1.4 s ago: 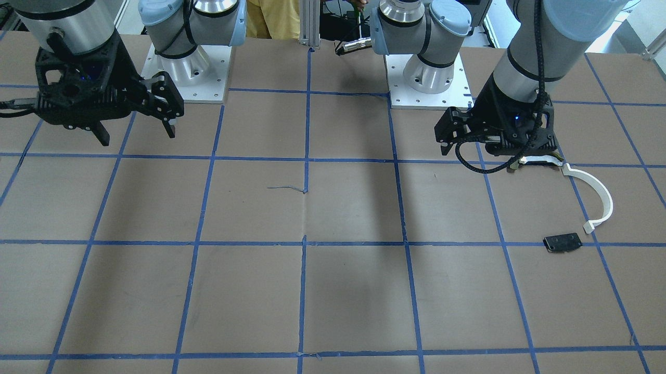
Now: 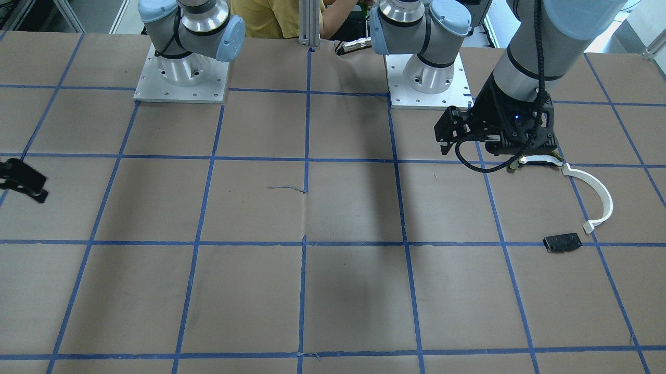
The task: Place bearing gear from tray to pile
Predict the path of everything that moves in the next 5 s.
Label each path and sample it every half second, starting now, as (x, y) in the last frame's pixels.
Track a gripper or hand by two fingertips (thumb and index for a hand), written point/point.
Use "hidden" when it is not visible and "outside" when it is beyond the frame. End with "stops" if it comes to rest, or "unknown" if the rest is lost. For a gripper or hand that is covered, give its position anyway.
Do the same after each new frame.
robot's right gripper: (42, 197)/outside outside outside outside outside outside outside outside outside (126, 239)/(114, 240) (305, 216)/(295, 217)

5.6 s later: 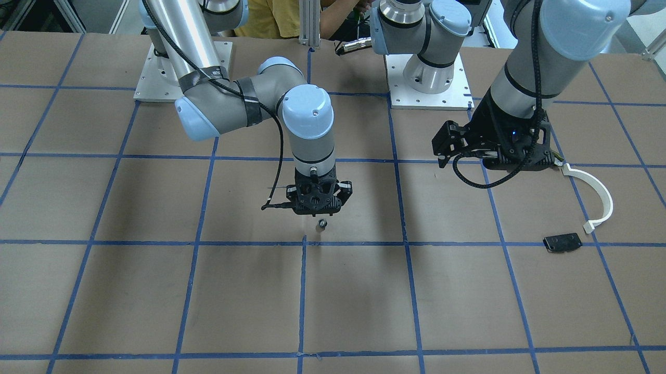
robot's left gripper: (488, 165)/(441, 164) (485, 169)/(438, 168) (415, 197)/(372, 193) (367, 206)/(329, 199) (355, 220)/(319, 213) (350, 225)/(317, 219) (345, 226)/(318, 220) (335, 225)/(326, 223) (344, 227)/(335, 225) (436, 239)/(426, 238) (536, 227)/(526, 226)
robot's right gripper: (327, 214)/(314, 215) (199, 231)/(153, 240) (26, 203)/outside outside outside outside outside outside outside outside outside

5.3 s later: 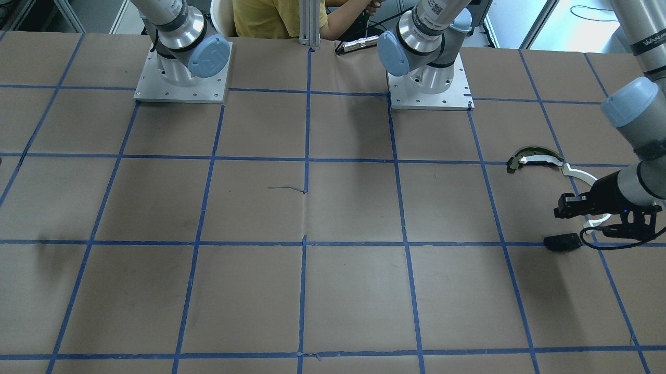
human hand: (373, 10)/(379, 7) (365, 11)/(372, 7) (360, 11)/(369, 7) (361, 9)/(369, 5) outside outside outside outside (348, 35)/(356, 32) (349, 36)/(357, 34) (350, 37)/(359, 36)
robot's left gripper: (566, 211)/(558, 210) (571, 202)/(563, 201) (566, 204)/(559, 203) (566, 205)/(556, 204) (581, 206)/(551, 206) (540, 227)/(505, 229) (443, 238)/(405, 240) (379, 227)/(341, 225) (342, 222)/(306, 215) (331, 219)/(298, 212) (327, 218)/(300, 212)
robot's right gripper: outside (152, 221)/(144, 230) (270, 223)/(260, 227) (314, 214)/(304, 217) (288, 223)/(254, 229) (186, 175)/(132, 182) (181, 121)/(126, 126) (176, 142)/(121, 140) (185, 147)/(131, 146) (169, 155)/(112, 152) (165, 159)/(109, 157)

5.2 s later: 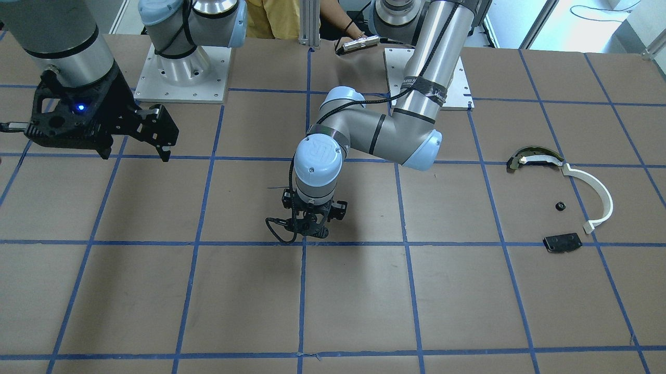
human hand: (351, 37)/(360, 36) outside outside (340, 31)/(349, 30) outside outside outside outside (335, 38)/(343, 36) outside outside
robot's left gripper: (326, 218)/(301, 212) (318, 217)/(308, 215) (355, 231)/(345, 230) (480, 245)/(470, 246) (560, 227)/(550, 227) (574, 205)/(565, 206) (564, 204)/(556, 205) (560, 205)/(552, 206) (560, 206)/(552, 206) (566, 205)/(549, 206) (585, 212)/(550, 212)

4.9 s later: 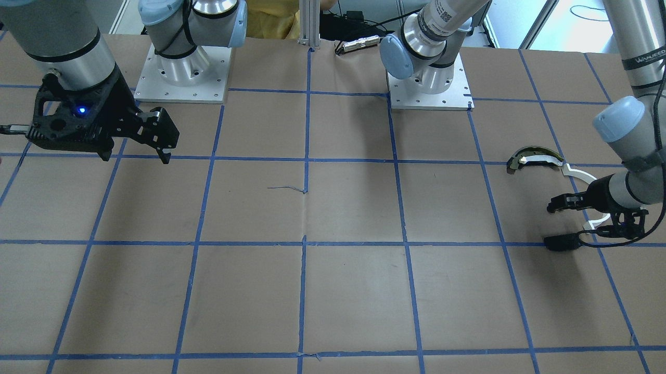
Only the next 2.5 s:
robot's left gripper: (578, 209)/(551, 209) (572, 212)/(529, 212) (516, 178)/(467, 177) (489, 159)/(441, 155) (482, 149)/(435, 144) (481, 149)/(434, 144)

